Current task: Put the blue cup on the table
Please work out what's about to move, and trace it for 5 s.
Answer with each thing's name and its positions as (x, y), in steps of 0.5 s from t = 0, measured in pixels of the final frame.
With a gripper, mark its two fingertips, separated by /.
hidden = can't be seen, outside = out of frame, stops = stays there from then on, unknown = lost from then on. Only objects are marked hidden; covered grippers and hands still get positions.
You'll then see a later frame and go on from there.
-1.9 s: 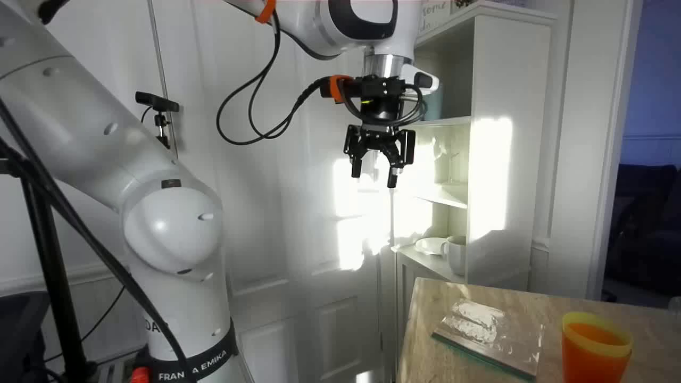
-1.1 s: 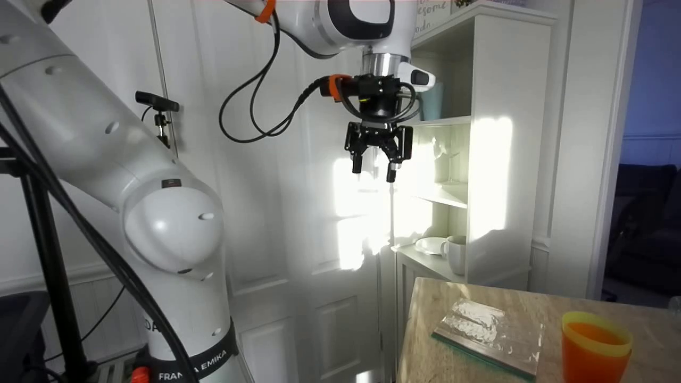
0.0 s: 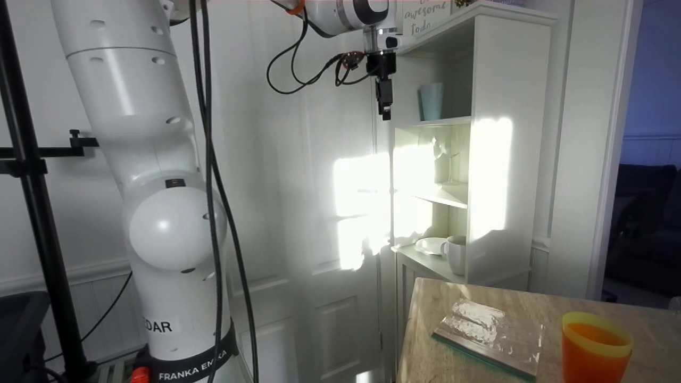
gripper: (388, 119)/(385, 114) (401, 108)/(399, 100) (404, 107)/(402, 98) (419, 106)/(420, 92) (418, 105)/(420, 88) (419, 99)/(421, 80) (422, 102)/(423, 80) (429, 105)/(429, 83) (428, 111)/(429, 89) (427, 116)/(431, 97) (425, 99)/(429, 80)

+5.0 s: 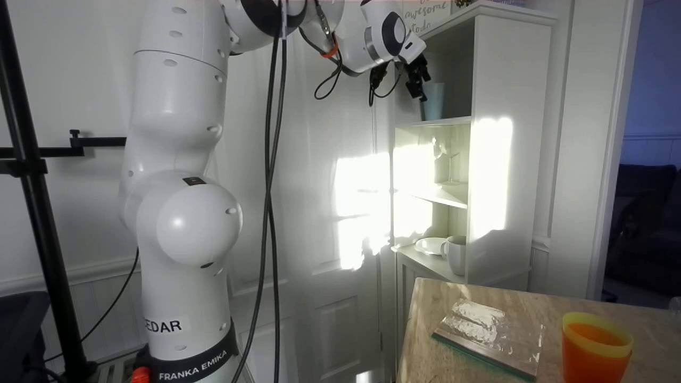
gripper: (425, 99)/(429, 80) (424, 93)/(428, 74) (426, 101)/(428, 79) (431, 109)/(433, 88) (426, 118)/(430, 99) (432, 114)/(434, 102) (433, 108)/(433, 106) (426, 98)/(429, 87) (427, 103)/(431, 81) (435, 105)/(437, 89) (435, 99)/(435, 95)

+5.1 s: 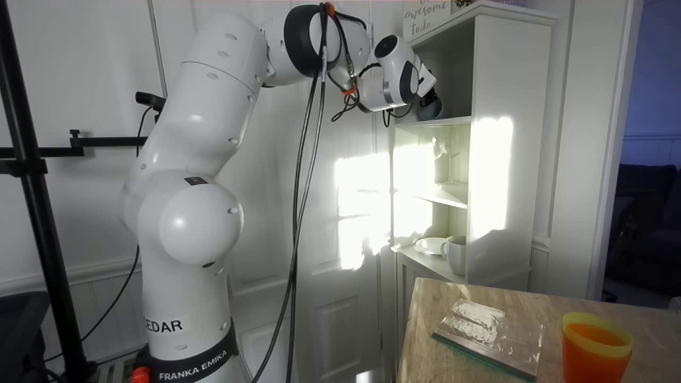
light blue cup: (430, 109) (427, 105) (422, 102) (409, 95) (399, 91) (413, 115) (427, 139) (444, 160) (461, 179) (480, 200) (530, 228)
gripper: (434, 98)/(435, 96) (430, 96)/(430, 95) (426, 87)/(426, 86) (409, 84)/(409, 83) (388, 66)/(388, 65) (397, 83)/(397, 83) (432, 119)/(433, 119) (461, 148)/(461, 148) (459, 149)/(460, 149) (490, 177)/(491, 177) (543, 202)/(544, 202)

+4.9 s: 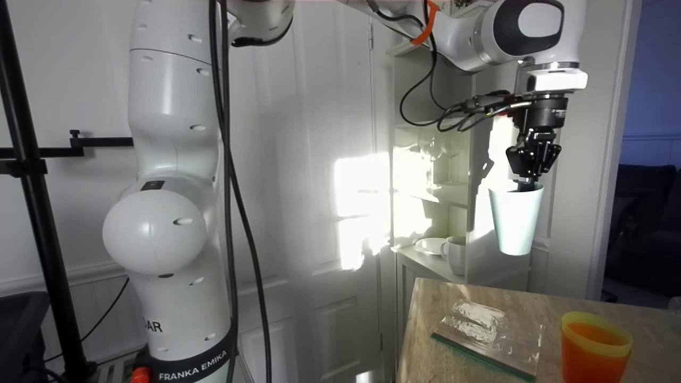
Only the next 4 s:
light blue cup: (515, 219) (569, 253) (605, 287) (645, 314) (664, 337) (671, 352) stops
gripper: (528, 195)/(530, 195) (586, 230)/(587, 230) (630, 271)/(633, 271) outside outside outside outside (615, 189)/(670, 187) (550, 149)/(581, 149)

